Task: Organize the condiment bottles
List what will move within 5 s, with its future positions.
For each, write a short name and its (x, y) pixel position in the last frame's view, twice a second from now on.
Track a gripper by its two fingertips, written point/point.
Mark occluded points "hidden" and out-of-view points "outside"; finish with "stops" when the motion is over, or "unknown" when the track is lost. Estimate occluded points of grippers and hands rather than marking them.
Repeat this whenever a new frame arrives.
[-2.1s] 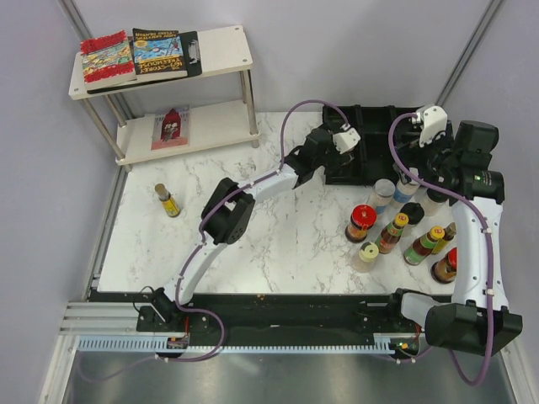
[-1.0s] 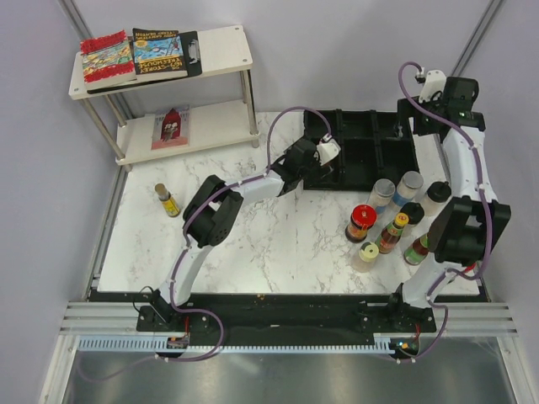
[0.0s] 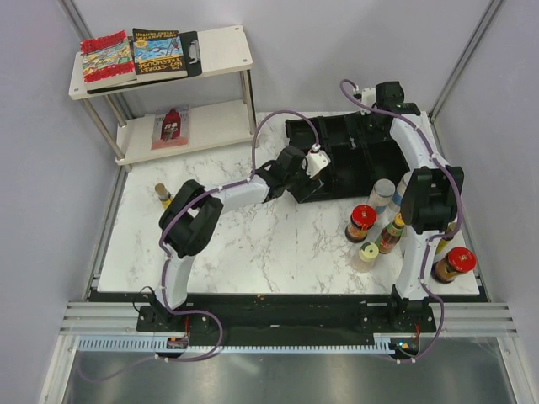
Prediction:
black compartment tray: (347, 157) (347, 157) (347, 157) (347, 158) (346, 159) (340, 162) (335, 166) (332, 169) (326, 174) (316, 183) (309, 187)
pink-capped spice bottle: (314, 167) (313, 166) (313, 166) (314, 167) (314, 170) (308, 179) (307, 185) (305, 190) (302, 200) (296, 211) (296, 214)
robot's left gripper: (293, 170)/(308, 191) (291, 169)/(307, 190) (263, 112)/(285, 129) (283, 117)/(300, 135) (281, 121)/(297, 139) (273, 135)/(289, 154) (272, 146)/(287, 165) (267, 159)/(283, 178) (266, 172)/(280, 191) (258, 185)/(273, 204) (253, 198)/(266, 217)
robot's right gripper: (351, 147)/(374, 139) (360, 142)/(374, 138) (373, 143)/(373, 143) (373, 148)/(373, 148) (372, 152)/(372, 152) (367, 159)/(367, 159) (358, 156)/(358, 156) (355, 157)/(355, 157) (354, 157)/(354, 157) (343, 160)/(343, 160) (328, 169)/(328, 169)

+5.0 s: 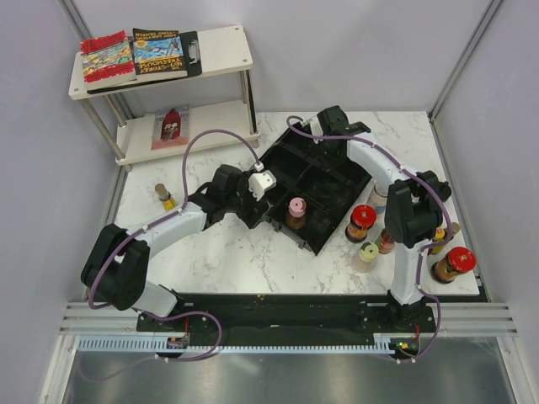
black compartment tray: (308, 187) (308, 187) (308, 187) (305, 189) (297, 195) (289, 203) (284, 209) (286, 215) (286, 213) stops
pink-capped spice bottle: (296, 214) (296, 214) (296, 214) (295, 217) (295, 225) (299, 234) (300, 240) (304, 247) (303, 245) stops
robot's left gripper: (253, 198)/(266, 218) (248, 180)/(264, 199) (252, 181)/(267, 199) (253, 186)/(267, 204) (261, 203)/(272, 222) (266, 218)/(275, 238) (270, 229)/(278, 251) (276, 238)/(282, 260) (279, 240)/(284, 262) (272, 232)/(279, 257) (262, 210)/(271, 236)
robot's right gripper: (328, 169)/(328, 169) (327, 167)/(327, 167) (329, 159)/(329, 159) (325, 163)/(325, 163) (316, 168)/(316, 168) (304, 172)/(304, 172) (295, 176)/(295, 176) (298, 182)/(298, 182) (296, 183)/(296, 183) (298, 181)/(298, 181) (307, 164)/(320, 151)

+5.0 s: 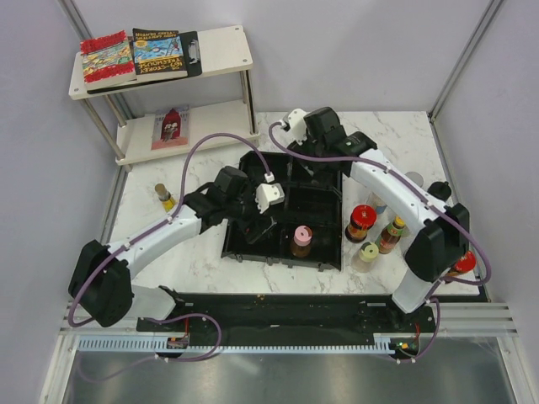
white jar with blue label: (380, 197) (380, 197) (380, 197) (380, 197) (380, 197) (380, 197) (379, 197) (380, 180) (358, 155) (316, 148) (309, 157)
robot's left gripper: (262, 210)/(271, 236) (276, 219)/(283, 245) (281, 219)/(287, 247) (233, 179)/(252, 203) (200, 186)/(225, 204) (200, 193)/(224, 210) stops
robot's right gripper: (307, 164)/(320, 151) (359, 149)/(380, 133) (374, 169)/(399, 152) (382, 188)/(407, 172) (372, 191)/(395, 177) (371, 191)/(390, 180) (373, 194)/(389, 184) (376, 178)/(393, 168) (351, 136)/(366, 125) (310, 140)/(323, 127) (294, 147)/(306, 133)

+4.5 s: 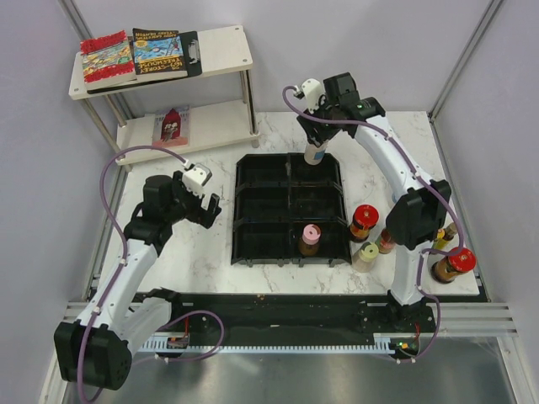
white jar with blue label: (317, 147) (310, 157) (303, 166) stops
white jar with blue label: (406, 191) (406, 191) (406, 191) (406, 191) (406, 191) (406, 191) (405, 192) (404, 188) (387, 169) (347, 152) (331, 163)
robot's right gripper: (311, 140)/(324, 127) (294, 147)/(306, 133) (296, 168)/(307, 154) (296, 172)/(309, 156) (332, 143)/(356, 122) (401, 168)/(431, 157) (397, 184)/(423, 175) (398, 190)/(416, 184) (387, 158)/(406, 149) (341, 152)/(357, 142) (321, 159)/(336, 149)

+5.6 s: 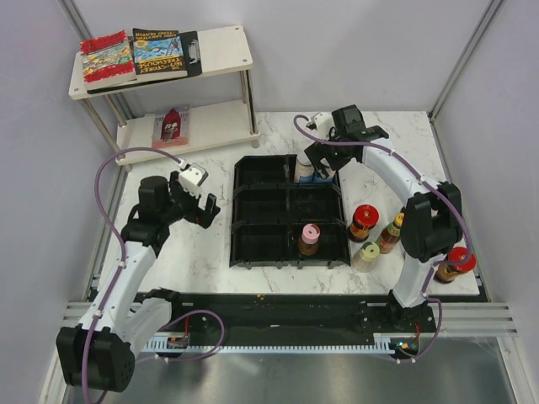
red-lidded sauce jar: (363, 223) (363, 223) (363, 223) (364, 223) (366, 222) (350, 199) (322, 160) (292, 159) (268, 164) (256, 169) (255, 172)
robot's right gripper: (318, 174)/(337, 158) (349, 171)/(373, 150) (357, 223)/(375, 202) (355, 232)/(371, 212) (356, 229)/(369, 213) (357, 198)/(371, 181) (322, 161)/(335, 141) (265, 169)/(274, 148) (251, 167)/(260, 147) (252, 176)/(260, 157) (248, 178)/(257, 159)

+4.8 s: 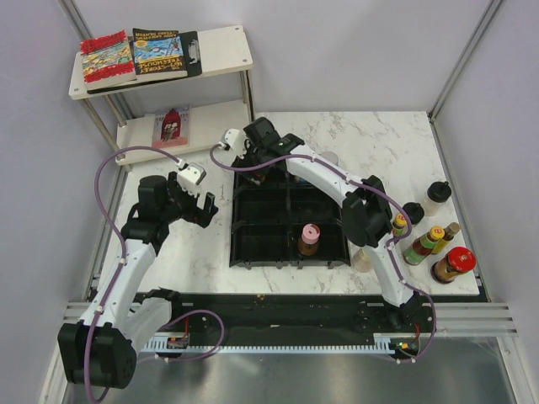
robot's right gripper: (250, 178)/(258, 160) (248, 178)/(256, 160) (244, 173)/(255, 149) (285, 124)/(309, 101) (411, 174)/(445, 161) (445, 210)/(484, 207) (445, 226)/(485, 226) (456, 246)/(494, 255) (443, 256)/(479, 258) (439, 260)/(473, 262) (443, 261)/(469, 263)

